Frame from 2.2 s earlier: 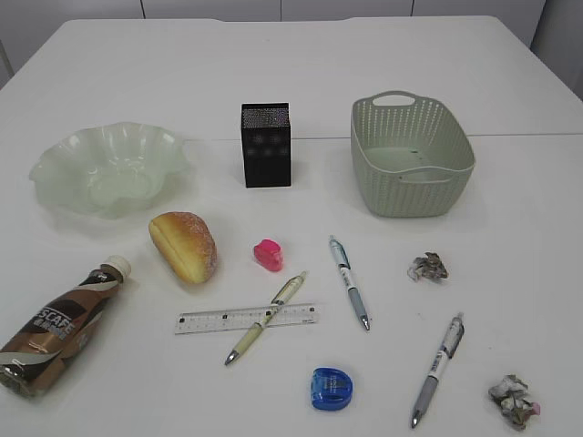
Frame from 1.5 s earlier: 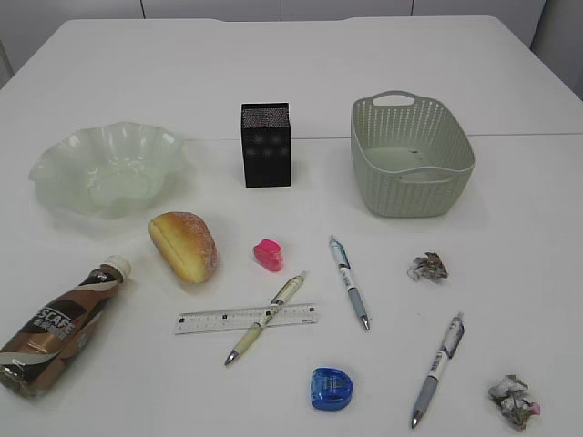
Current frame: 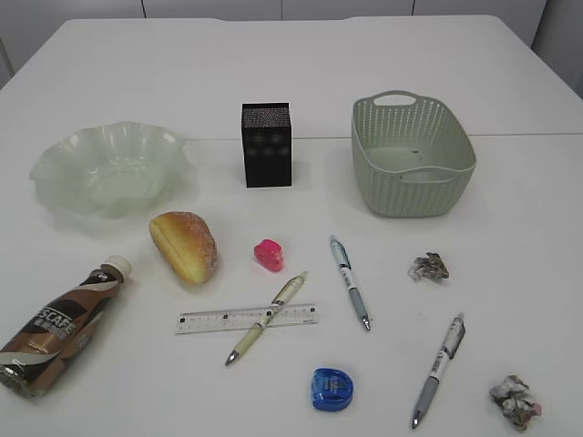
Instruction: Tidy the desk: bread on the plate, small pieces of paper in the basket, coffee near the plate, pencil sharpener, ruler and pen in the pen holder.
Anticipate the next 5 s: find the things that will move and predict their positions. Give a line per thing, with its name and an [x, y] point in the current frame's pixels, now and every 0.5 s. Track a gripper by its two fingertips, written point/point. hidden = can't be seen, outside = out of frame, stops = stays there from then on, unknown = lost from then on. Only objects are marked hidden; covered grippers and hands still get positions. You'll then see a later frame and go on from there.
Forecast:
bread roll: [183, 247] [183, 247] [183, 247] [183, 247] [183, 247] [183, 247] [183, 247] [186, 248] [188, 242] [189, 203] [158, 136]
robot's left gripper: outside outside [56, 141]/[124, 127] [132, 181]/[183, 170] [161, 209]/[218, 187] [155, 232]/[210, 209] [164, 250]/[217, 228] [166, 256]/[213, 235] [180, 248]/[200, 240] [178, 214]/[199, 209] [157, 123]/[178, 120]

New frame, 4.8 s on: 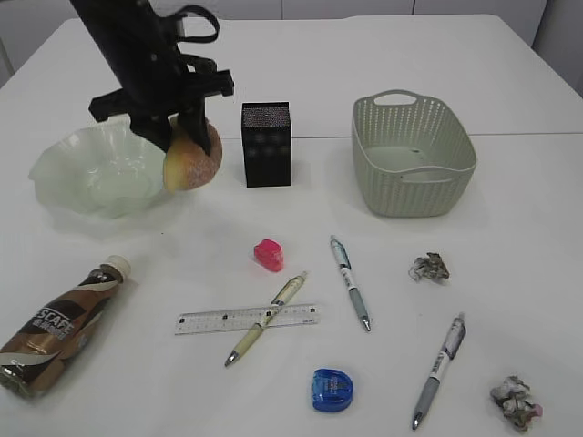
bread roll: [191, 155] [110, 114] [54, 108] [90, 157] [92, 165] [95, 174] [97, 179] stops
robot's left gripper: [181, 154]/[202, 149] [88, 110]/[110, 110] [42, 94]/[64, 95] [83, 158]/[105, 157] [78, 163]/[123, 161] [68, 80]/[107, 75] [22, 15]/[62, 7] outside outside stops
robot's right gripper: outside outside outside outside outside outside [535, 250]/outside [472, 240]/[514, 240] [414, 246]/[449, 242] [409, 261]/[442, 255] [412, 255]/[439, 249]

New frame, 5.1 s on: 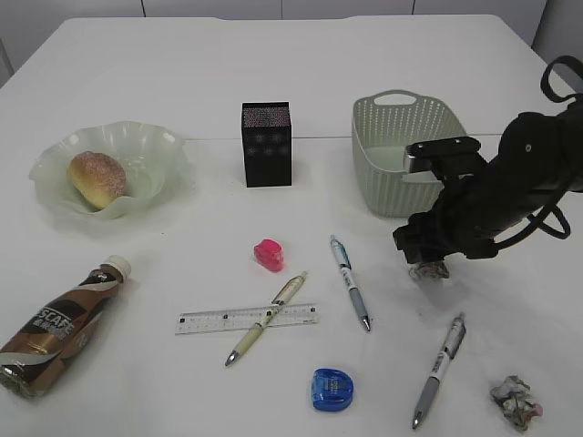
small crumpled paper: [429, 267] [429, 267] [429, 267] [429, 267] [433, 266] [450, 264] [467, 238] [475, 140] [476, 56] [474, 48] [464, 49]
robot's right gripper: [412, 256]/[440, 250] [412, 258]/[444, 251] [413, 271]/[445, 264] [416, 275]/[441, 269] [429, 264]/[431, 264] [446, 272]/[448, 272] [468, 265]/[469, 265] [461, 148]/[463, 148] [474, 63]/[476, 63] [475, 62]/[477, 62] [474, 58]/[476, 58]

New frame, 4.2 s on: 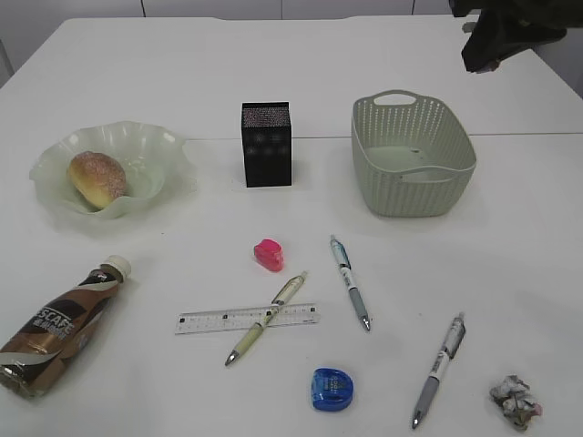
small crumpled paper: [479, 48] [469, 49] [459, 49] [441, 65] [421, 101] hidden hidden hidden hidden hidden hidden
robot's right gripper: [475, 62]/[477, 62] [475, 62]/[477, 62] [469, 37]/[471, 37] [439, 66]/[440, 66] [417, 99]/[420, 99] [395, 104]/[433, 100] [413, 108]/[455, 104] [430, 130]/[471, 126] [490, 269]/[538, 265] [514, 395]/[563, 390] [499, 371]/[545, 365]

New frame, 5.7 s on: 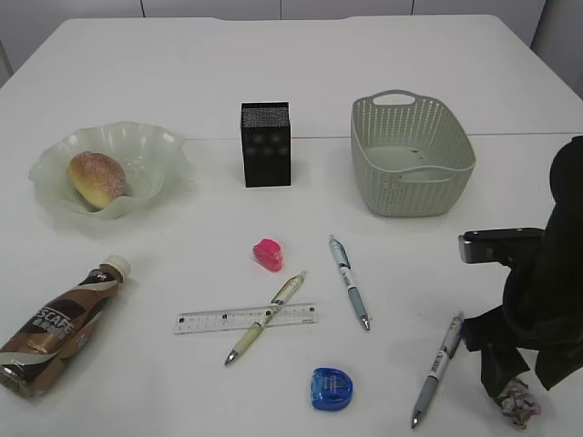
crumpled paper with pink spot: [515, 401] [515, 401] [515, 401] [515, 401] [513, 392] [497, 312] [461, 118] [418, 113] [392, 152] [382, 156] [380, 157]
robot's left gripper: outside outside outside outside outside outside outside outside outside outside [34, 244]/[81, 258]
robot's right gripper: [495, 389]/[540, 382] [492, 389]/[537, 382] [494, 404]/[539, 397] [499, 406]/[531, 401] [512, 405]/[514, 404] [503, 325]/[504, 325] [460, 84]/[460, 84] [422, 98]/[426, 97] [396, 113]/[440, 104] [407, 116]/[446, 113] [386, 94]/[423, 98]

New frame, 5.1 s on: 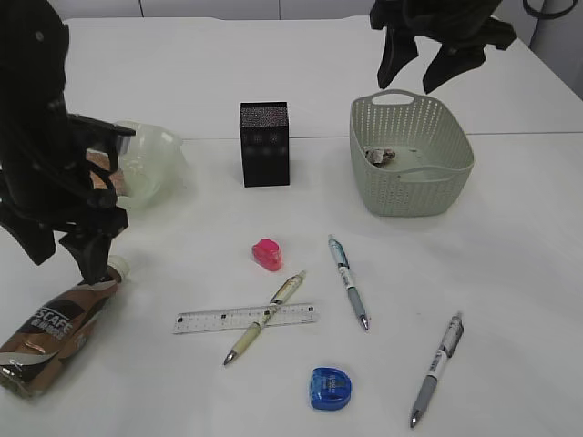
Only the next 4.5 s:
brown coffee bottle: [62, 328] [61, 329] [60, 330] [56, 288] [67, 238] [82, 209] [83, 209] [86, 231] stops
robot's left gripper: [41, 257]/[87, 273] [53, 301]/[95, 319] [64, 322]/[94, 336] [65, 290]/[87, 299] [70, 217]/[94, 224] [83, 177]/[106, 182] [80, 193]/[104, 196] [85, 215]/[107, 217] [77, 214]/[114, 218] [56, 178]/[105, 181]
robot's right gripper: [388, 84]/[426, 88] [413, 1]/[454, 8] outside outside outside outside outside stops

